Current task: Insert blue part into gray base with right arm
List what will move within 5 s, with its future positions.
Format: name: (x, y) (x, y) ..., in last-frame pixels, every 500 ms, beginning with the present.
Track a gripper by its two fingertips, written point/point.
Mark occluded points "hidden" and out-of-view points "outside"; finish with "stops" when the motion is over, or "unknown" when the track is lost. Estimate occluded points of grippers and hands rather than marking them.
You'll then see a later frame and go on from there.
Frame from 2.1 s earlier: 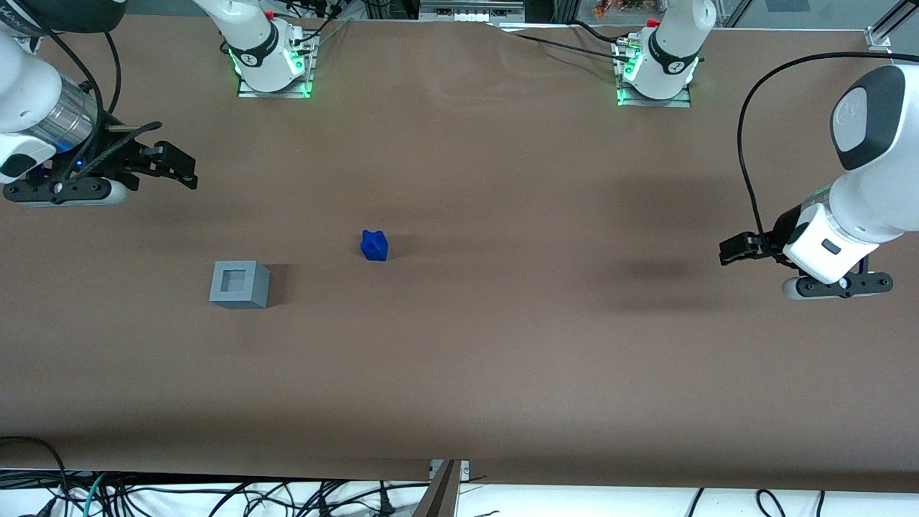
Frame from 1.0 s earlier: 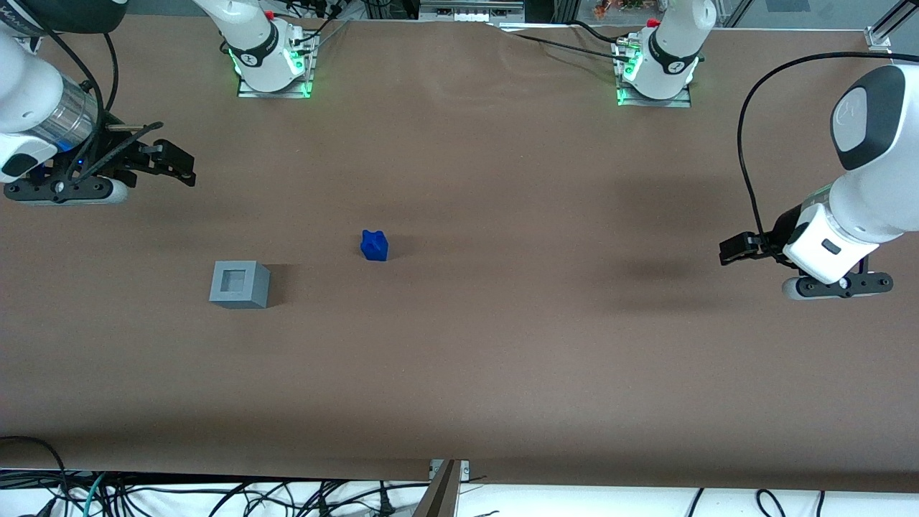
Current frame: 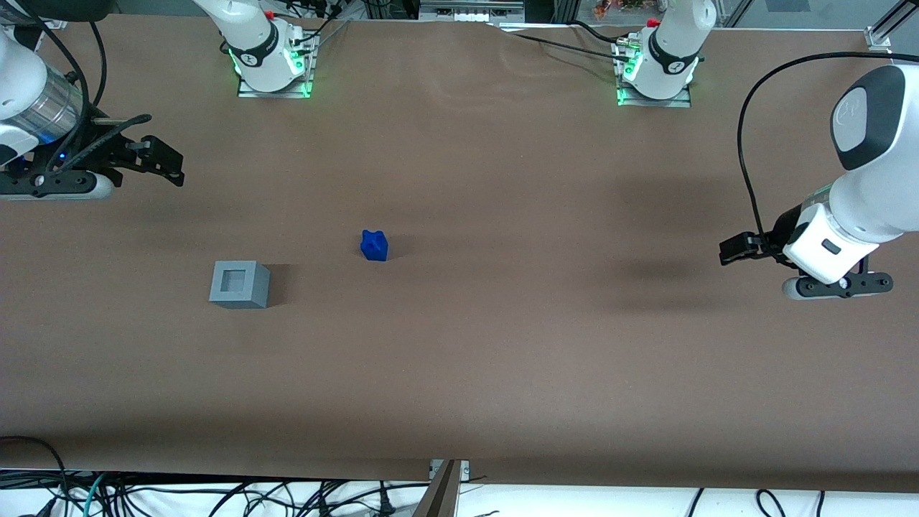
blue part: (375, 246) (375, 246) (375, 246) (375, 246) (375, 246) (375, 246) (375, 246) (375, 246) (364, 252) (283, 267) (218, 271)
gripper: (123, 182)/(179, 181) (125, 179)/(181, 178) (126, 178)/(182, 177) (203, 211)/(253, 211) (312, 242)/(354, 248) (346, 239)/(384, 245) (352, 242)/(388, 248) (360, 242)/(388, 246) (355, 247)/(375, 250) (276, 265)/(300, 266) (189, 269)/(213, 268)

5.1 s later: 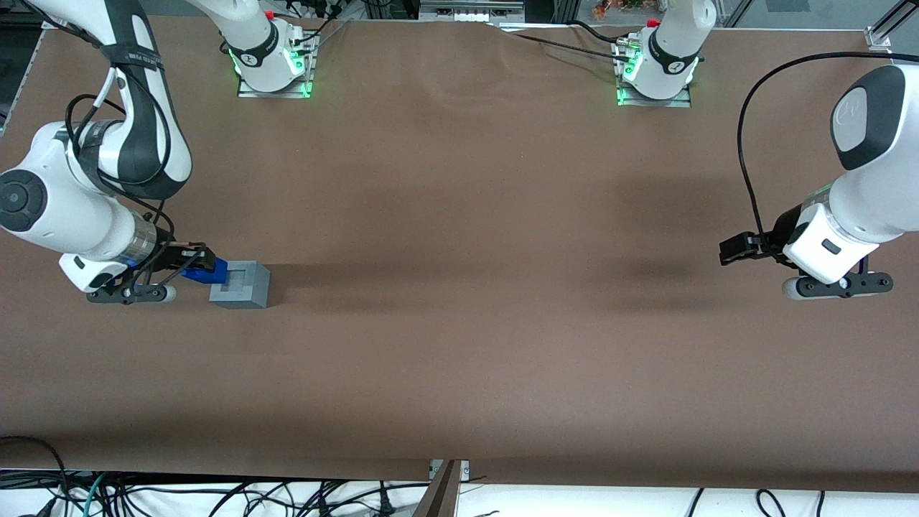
blue part: (205, 270) (212, 273) (216, 276) (219, 277) (223, 277) stops
gripper: (189, 269)/(212, 268) (197, 271)/(219, 270) (201, 274)/(223, 274) (204, 276)/(225, 275) (208, 276)/(229, 276) (215, 278)/(237, 277) (216, 279)/(238, 279) (205, 281)/(245, 280) (177, 260)/(221, 257) (119, 203)/(170, 197) (111, 199)/(164, 195)

